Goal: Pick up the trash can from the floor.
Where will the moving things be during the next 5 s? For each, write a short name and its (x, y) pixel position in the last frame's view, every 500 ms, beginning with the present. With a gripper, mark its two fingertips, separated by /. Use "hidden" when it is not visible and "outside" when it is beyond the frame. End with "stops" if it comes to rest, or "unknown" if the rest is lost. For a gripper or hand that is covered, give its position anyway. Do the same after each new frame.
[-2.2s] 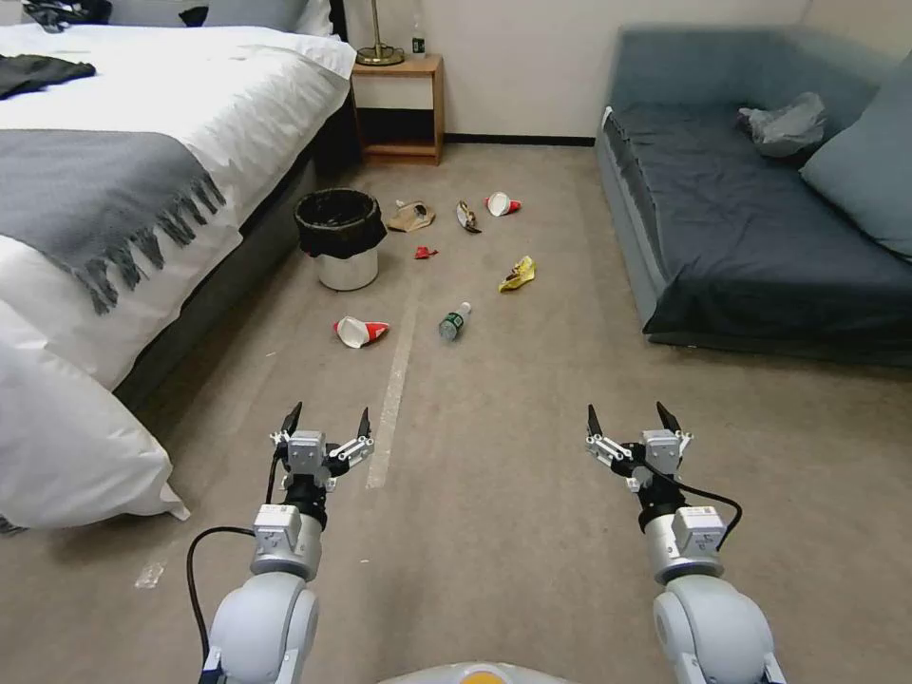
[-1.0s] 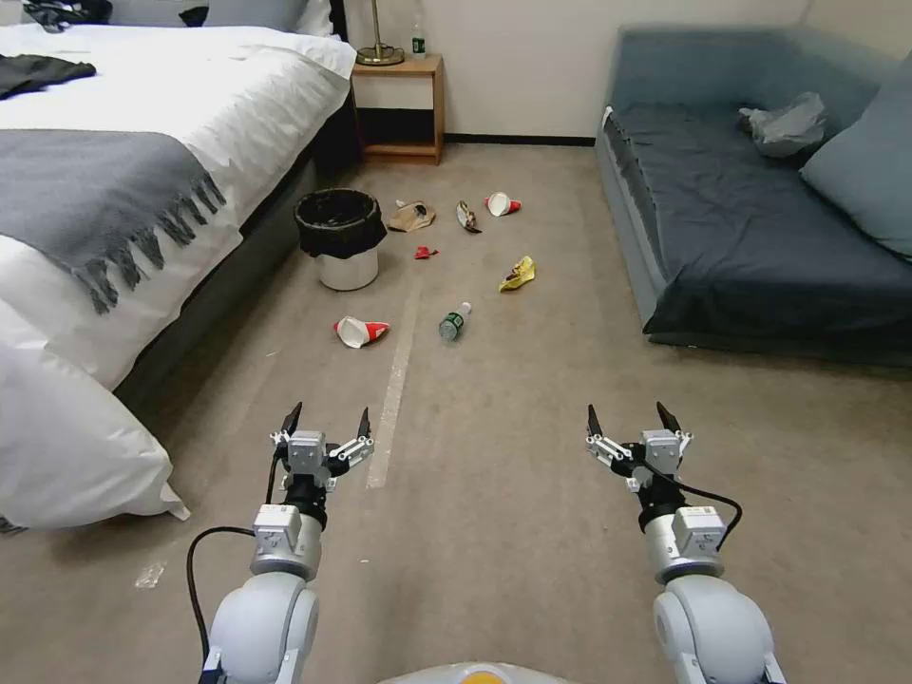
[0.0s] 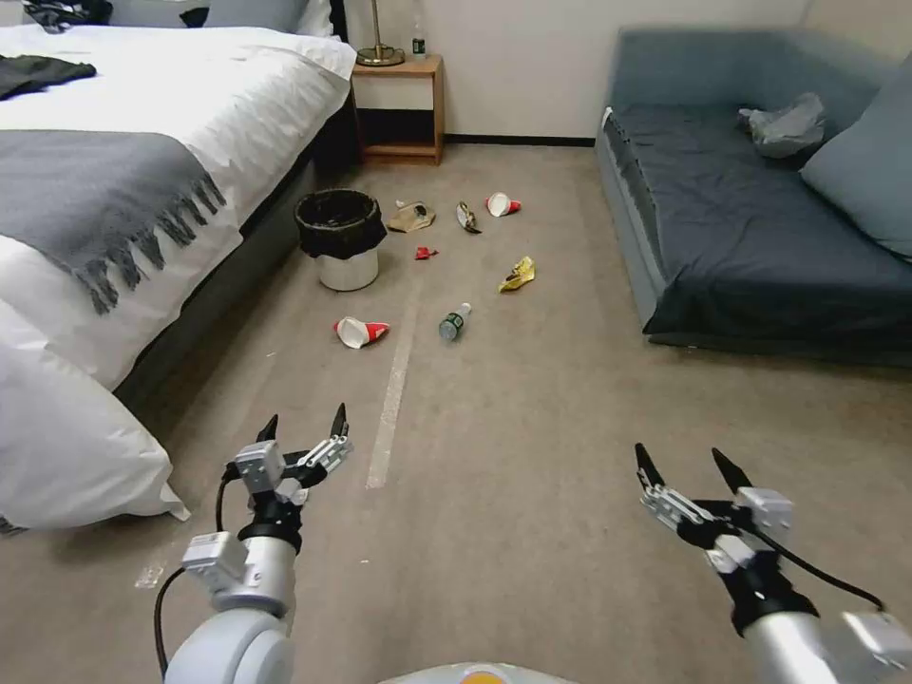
white trash can with black liner: (341, 238) (341, 238) (341, 238) (373, 235) (413, 231) (416, 231) (416, 231) (416, 233) (416, 238) (416, 248) (413, 265)

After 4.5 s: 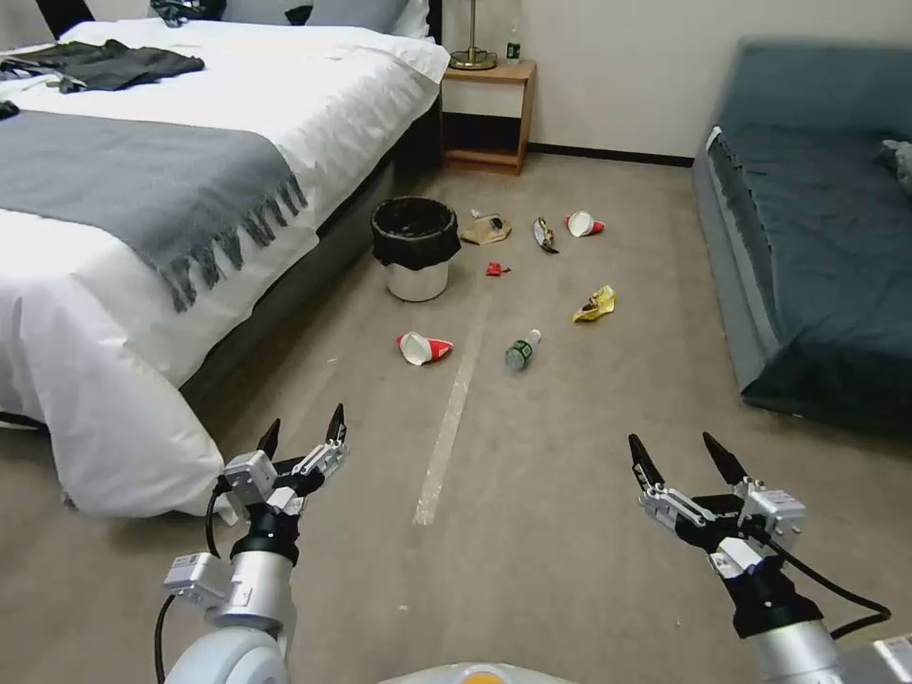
white trash can with black liner: (416, 248) (413, 265) (411, 281) (406, 301) (403, 323) (399, 350) (394, 378) (390, 410) (388, 429) stops
robot's left gripper: (278, 420)/(340, 403) (278, 419)/(340, 402) (278, 418)/(340, 402) (278, 417)/(339, 400) (276, 418)/(338, 401) (277, 417)/(339, 401) (278, 418)/(339, 401) (278, 421)/(339, 404) (273, 420)/(333, 402) (257, 403)/(309, 379) (275, 415)/(321, 389)

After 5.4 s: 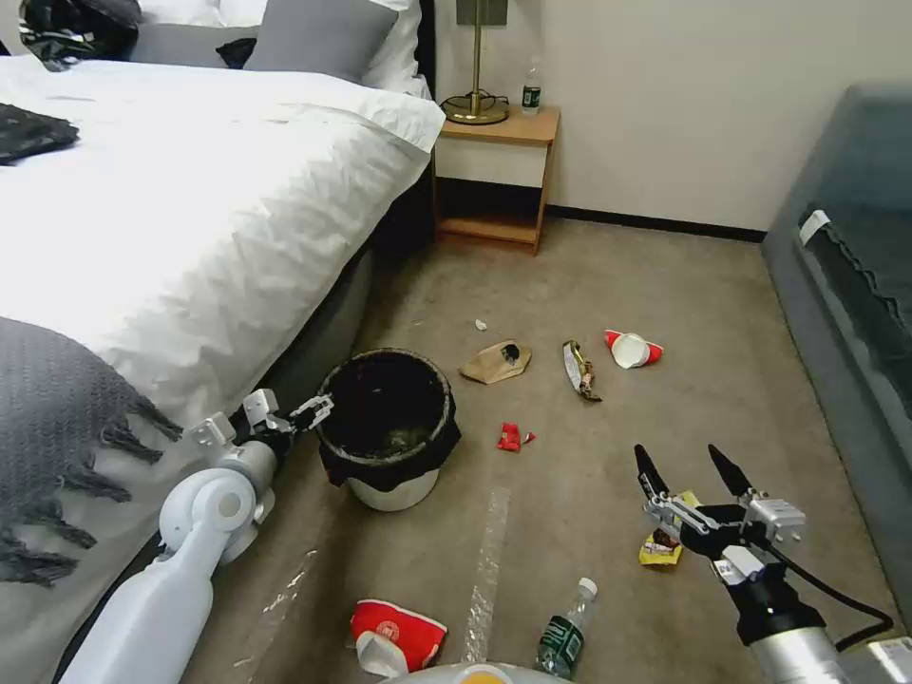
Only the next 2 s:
robot's left gripper: (289, 412)/(332, 387) (304, 424)/(342, 404) (321, 426)/(338, 418) (327, 424)/(329, 423) (330, 403)/(331, 402)

